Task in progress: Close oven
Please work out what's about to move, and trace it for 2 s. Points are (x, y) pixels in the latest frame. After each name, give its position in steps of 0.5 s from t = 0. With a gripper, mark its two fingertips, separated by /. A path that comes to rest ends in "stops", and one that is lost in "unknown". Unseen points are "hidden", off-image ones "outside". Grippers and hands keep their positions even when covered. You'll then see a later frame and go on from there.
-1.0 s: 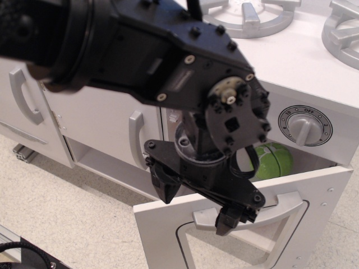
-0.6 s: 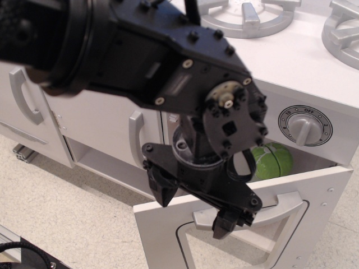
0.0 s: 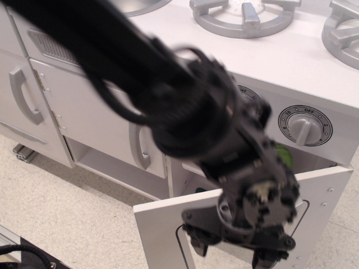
white oven door with window: (233, 245) (233, 242) (233, 224) (237, 200) (239, 192)
black robot gripper: (203, 256)/(259, 268) (211, 260)/(267, 264) (196, 228)/(243, 237) (196, 195)/(242, 201) (197, 186)/(241, 191)

